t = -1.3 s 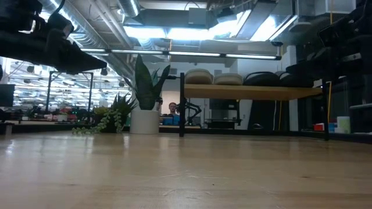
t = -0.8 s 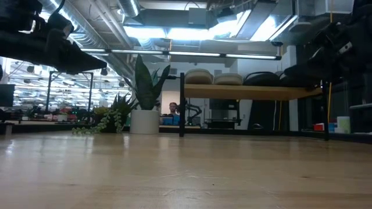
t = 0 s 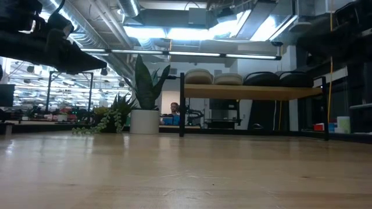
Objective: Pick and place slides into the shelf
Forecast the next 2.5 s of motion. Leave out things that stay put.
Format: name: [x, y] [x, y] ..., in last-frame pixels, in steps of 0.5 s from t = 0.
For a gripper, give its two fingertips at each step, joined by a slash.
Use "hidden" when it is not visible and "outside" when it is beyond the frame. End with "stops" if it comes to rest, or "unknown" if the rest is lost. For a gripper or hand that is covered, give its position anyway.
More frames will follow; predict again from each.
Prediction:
robot's right gripper: [300, 39]/[298, 40] [305, 46]/[304, 46] stops

